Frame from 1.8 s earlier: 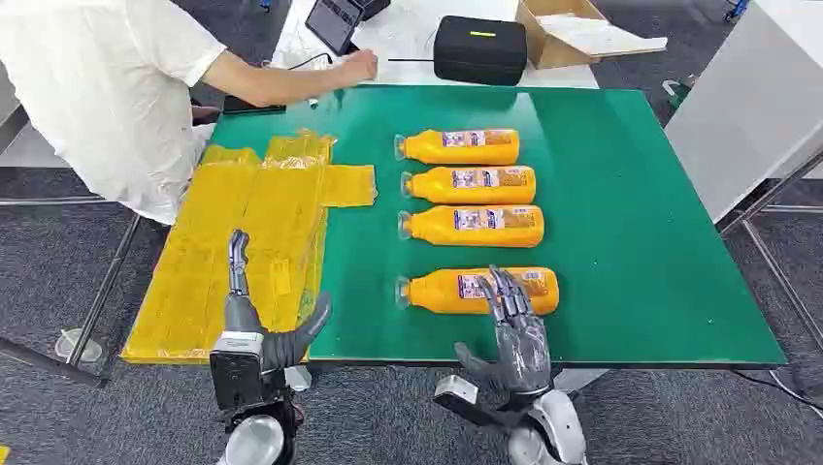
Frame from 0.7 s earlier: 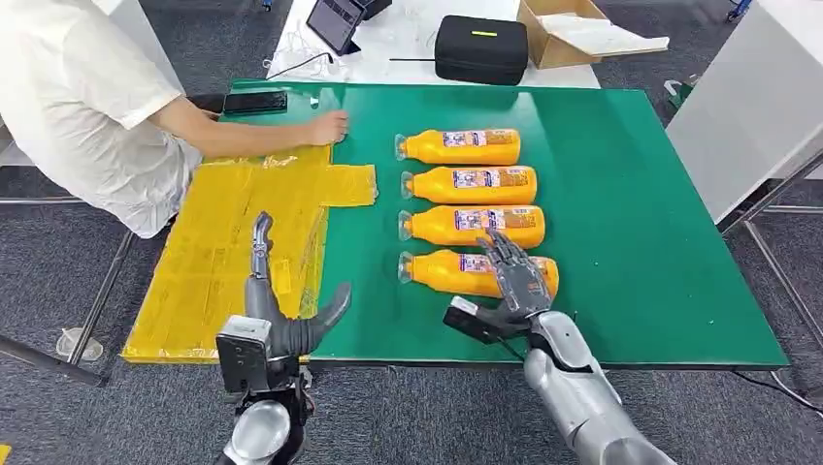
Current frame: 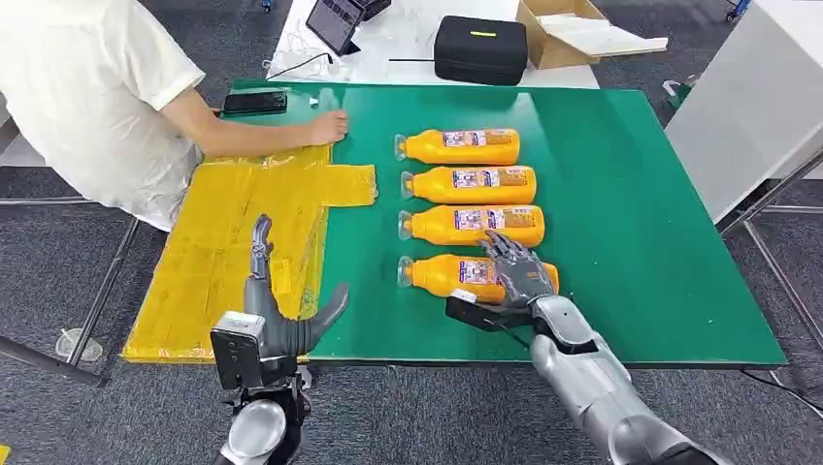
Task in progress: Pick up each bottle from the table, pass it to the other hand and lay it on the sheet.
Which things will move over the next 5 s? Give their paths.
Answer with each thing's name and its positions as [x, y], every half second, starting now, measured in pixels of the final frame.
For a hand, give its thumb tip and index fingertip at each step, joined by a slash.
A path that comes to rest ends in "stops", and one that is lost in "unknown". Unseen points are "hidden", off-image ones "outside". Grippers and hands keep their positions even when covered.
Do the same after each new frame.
orange detergent bottle: [480, 277] [485, 266] [458, 266] [430, 266] [397, 272] [354, 286] [330, 290] [307, 286] [246, 281] stops
orange detergent bottle: [473, 225] [473, 215] [473, 216] [473, 217] [473, 218] [473, 218] [475, 221] [479, 236] [482, 279] stops
left robot hand: [343, 285]/[265, 217] [338, 285]/[257, 217] [349, 300]/[284, 237] [359, 314]/[311, 258] [365, 318]/[327, 265] [364, 308]/[327, 254] [360, 299]/[328, 250] [340, 288]/[310, 252] [280, 273]/[234, 256] [276, 282]/[249, 253] [273, 290]/[264, 250]
right robot hand: [471, 306]/[481, 241] [482, 290]/[490, 245] [461, 296]/[467, 245] [440, 302]/[443, 245] [412, 310]/[412, 251] [375, 320]/[367, 264] [356, 323]/[343, 267] [351, 325]/[344, 262] [360, 339]/[391, 257] [379, 334]/[422, 256] [399, 329]/[454, 256]
person's right hand: [338, 114]/[347, 119] [341, 114]/[350, 119] [339, 114]/[348, 119] [338, 113]/[347, 118] [341, 112]/[350, 118] [350, 110]/[361, 116] [381, 153]/[394, 165] [417, 220]/[433, 239] [408, 241]/[424, 259] [380, 174]/[393, 186] [351, 107]/[361, 113]

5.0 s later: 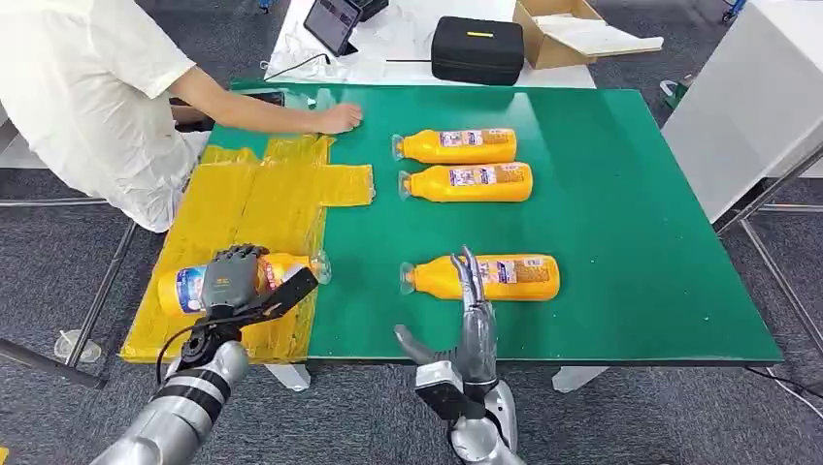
orange detergent bottle: [240, 281] [243, 280] [246, 278] [248, 276] [250, 265] [255, 239] [267, 191] [280, 143] stops
orange detergent bottle: [482, 277] [482, 277] [482, 277] [482, 277] [482, 277] [482, 277] [484, 275] [485, 274] [491, 266] [475, 266] [430, 280]
left robot hand: [273, 290]/[264, 250] [283, 288]/[279, 242] [294, 286]/[294, 233] [310, 287]/[311, 233] [331, 295]/[335, 239] [350, 309]/[359, 246] [348, 310]/[357, 247] [347, 312]/[354, 249] [371, 320]/[347, 243] [379, 321]/[346, 252] [391, 325]/[353, 266]
right robot hand: [399, 329]/[454, 256] [410, 334]/[452, 257] [421, 340]/[450, 259] [425, 332]/[450, 258] [439, 316]/[463, 250] [471, 304]/[488, 238] [483, 302]/[500, 238] [496, 299]/[512, 239] [515, 293]/[523, 247] [505, 306]/[511, 255] [456, 334]/[465, 272]
person's right hand: [351, 107]/[361, 113] [351, 107]/[362, 112] [351, 107]/[362, 112] [340, 102]/[352, 108] [303, 140]/[310, 156] [260, 214]/[258, 246] [309, 153]/[314, 173] [358, 92]/[369, 100] [368, 98]/[378, 103] stops

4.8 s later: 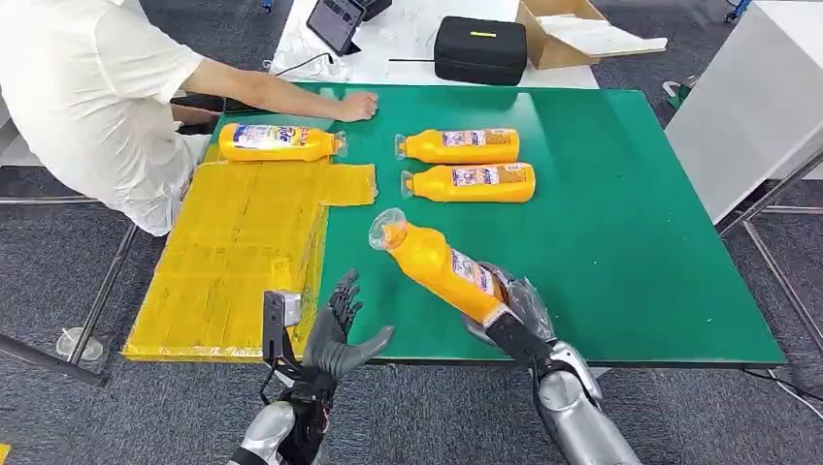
orange detergent bottle: [446, 272] [406, 292] [379, 305] [375, 304] [333, 285] [230, 248] [194, 269] [232, 275] [269, 276] [274, 275] [276, 275]
orange detergent bottle: [469, 182] [469, 182] [469, 182] [477, 208] [486, 254] [482, 271] stops
left robot hand: [391, 330]/[355, 272] [390, 318]/[349, 256] [393, 311]/[355, 246] [398, 310]/[363, 249] [356, 295]/[322, 242] [250, 269]/[240, 212] [228, 275]/[215, 227] [262, 281]/[258, 235] [299, 282]/[299, 231] [313, 281]/[306, 224] [337, 286]/[320, 216]
right robot hand: [471, 326]/[481, 265] [434, 346]/[441, 284] [404, 358]/[413, 296] [390, 360]/[405, 297] [416, 342]/[448, 277] [495, 299]/[560, 228] [543, 302]/[595, 226] [549, 303]/[593, 229] [541, 306]/[583, 231] [515, 313]/[554, 235] [492, 321]/[526, 245]
person's right hand: [366, 94]/[377, 100] [376, 90]/[386, 96] [397, 119]/[407, 130] [425, 193]/[435, 210] [435, 217]/[444, 233] [436, 180]/[448, 193] [395, 99]/[406, 106] [371, 101]/[381, 108] [370, 101]/[380, 108] stops

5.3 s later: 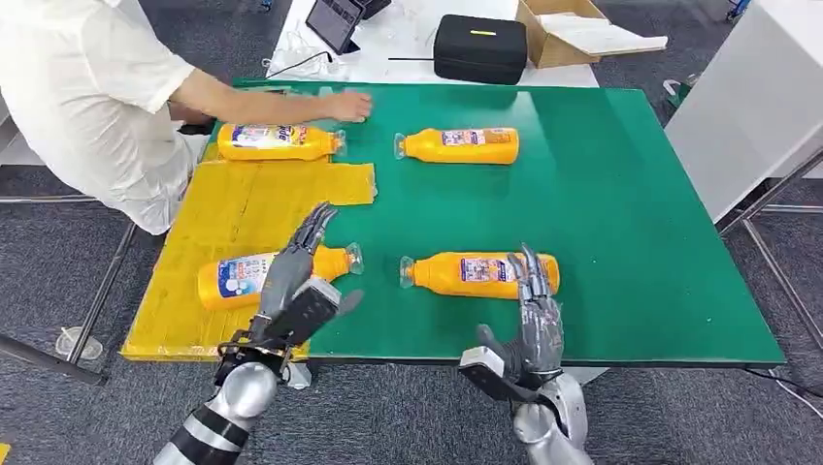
orange detergent bottle: [276, 275] [276, 275] [272, 202] [274, 174] stops
orange detergent bottle: [481, 275] [481, 275] [481, 275] [487, 278] [493, 275] [499, 271] [505, 266] [508, 259] [459, 273] [411, 286] [391, 290]
orange detergent bottle: [459, 146] [459, 146] [459, 146] [459, 146] [459, 146] [459, 146] [459, 146] [459, 146] [460, 148] [461, 149] [471, 200]
left robot hand: [360, 294]/[334, 209] [393, 291]/[353, 212] [407, 293]/[365, 215] [411, 298]/[367, 221] [411, 300]/[366, 223] [410, 301]/[366, 224] [409, 303]/[366, 226] [408, 306]/[361, 231] [411, 321]/[367, 256] [415, 337]/[372, 280] [415, 332]/[377, 271]
right robot hand: [482, 328]/[512, 256] [480, 295]/[504, 236] [483, 297]/[502, 241] [494, 309]/[507, 249] [505, 307]/[516, 250] [516, 301]/[526, 250] [527, 297]/[534, 249] [536, 298]/[538, 249] [485, 316]/[491, 261] [435, 333]/[444, 273] [415, 343]/[423, 278]
person's right hand: [360, 95]/[372, 101] [291, 232]/[302, 248] [279, 189]/[273, 212] [286, 141]/[289, 162] [317, 122]/[324, 138] [352, 107]/[361, 118] [380, 95]/[390, 102] [377, 96]/[387, 103] [398, 112]/[410, 119] [419, 127]/[433, 135] [432, 178]/[445, 188]

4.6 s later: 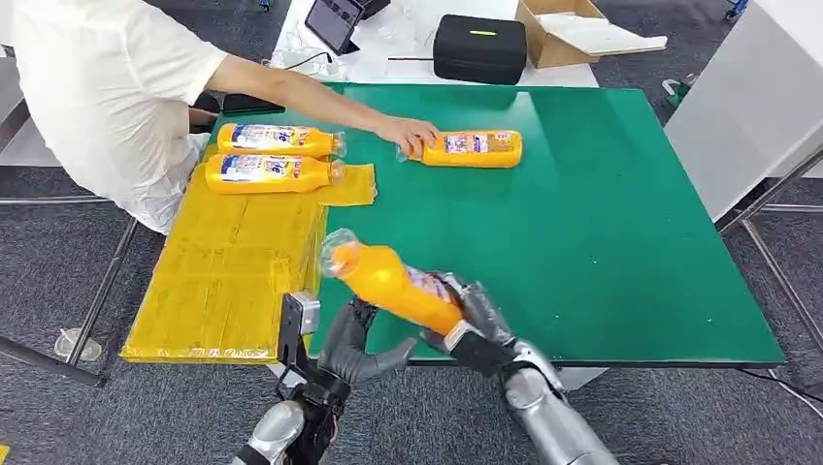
orange detergent bottle: [401, 289] [388, 290] [375, 292] [340, 279] [273, 259] [268, 254] [272, 258] [275, 261] stops
orange detergent bottle: [462, 149] [473, 213] [485, 277] stops
left robot hand: [415, 340]/[373, 285] [415, 330]/[377, 267] [414, 320]/[382, 249] [378, 297]/[335, 254] [308, 264]/[260, 239] [274, 268]/[257, 231] [280, 273]/[271, 231] [286, 276]/[282, 230] [289, 274]/[287, 224] [293, 273]/[291, 217] [334, 287]/[314, 223]
right robot hand: [424, 337]/[435, 275] [413, 345]/[421, 279] [401, 353]/[406, 283] [385, 362]/[380, 268] [390, 361]/[402, 275] [416, 342]/[413, 259] [424, 333]/[423, 253] [431, 327]/[431, 248] [431, 328]/[431, 249] [432, 329]/[432, 250] [458, 317]/[466, 243]
person's right hand: [423, 130]/[437, 139] [434, 189]/[448, 200] [445, 249]/[458, 262] [443, 151]/[457, 166] [393, 111]/[413, 120] [384, 108]/[405, 118] stops

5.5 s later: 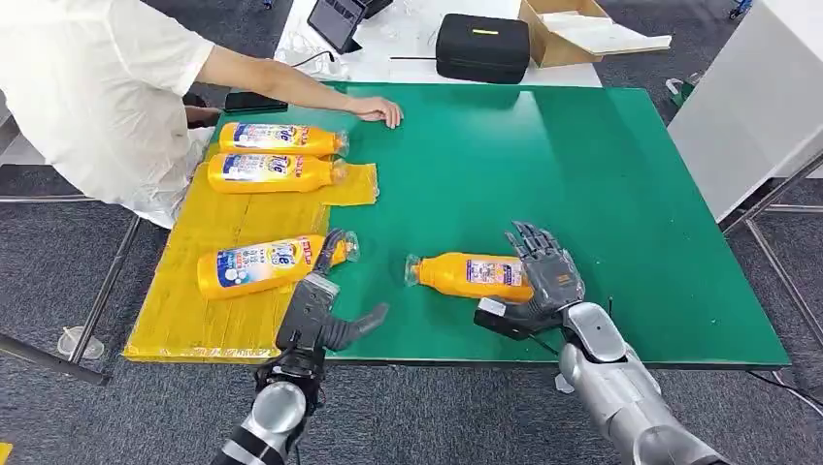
orange detergent bottle: [275, 265] [275, 265] [274, 250] [273, 226] [271, 202] stops
orange detergent bottle: [486, 277] [490, 271] [494, 267] [498, 264] [502, 261] [439, 275] [379, 286] [345, 287] [354, 288] [346, 285] [346, 284]
left robot hand: [385, 306]/[341, 231] [389, 307]/[344, 231] [391, 306]/[344, 230] [390, 305]/[343, 229] [390, 303]/[342, 227] [385, 310]/[342, 247] [381, 316]/[342, 260] [380, 318]/[344, 248] [382, 320]/[349, 250] [377, 302]/[357, 254] [378, 302]/[359, 256]
right robot hand: [491, 302]/[508, 234] [499, 299]/[511, 237] [508, 296]/[518, 239] [519, 292]/[529, 242] [530, 288]/[540, 245] [468, 315]/[478, 261] [412, 337]/[420, 273] [383, 337]/[387, 272] stops
person's right hand: [381, 110]/[401, 118] [334, 174]/[338, 190] [302, 157]/[300, 169] [279, 88]/[280, 87] [257, 18]/[260, 5] outside outside outside outside outside [327, 28]/[336, 22]

